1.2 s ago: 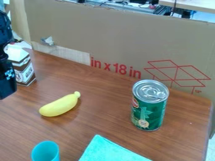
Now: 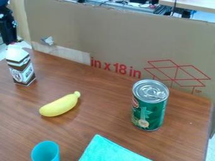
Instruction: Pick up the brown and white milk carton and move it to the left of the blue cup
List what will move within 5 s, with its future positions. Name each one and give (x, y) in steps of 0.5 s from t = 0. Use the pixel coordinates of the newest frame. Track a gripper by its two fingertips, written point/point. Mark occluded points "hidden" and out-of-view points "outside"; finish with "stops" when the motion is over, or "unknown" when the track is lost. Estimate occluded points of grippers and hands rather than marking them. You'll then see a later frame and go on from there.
brown and white milk carton: (20, 67) (20, 67) (20, 67) (22, 65) (30, 65) (23, 56) (6, 69) (7, 107) (9, 130) (10, 129) (10, 130)
black robot gripper: (11, 44)/(0, 42) (16, 46)/(0, 42) (17, 50)/(0, 46) (24, 56)/(4, 54) (34, 61)/(13, 59) (28, 51)/(8, 49) (5, 58)/(0, 54) (3, 97)/(0, 89) (3, 121)/(0, 112) (5, 123)/(0, 113) (6, 125)/(0, 115)

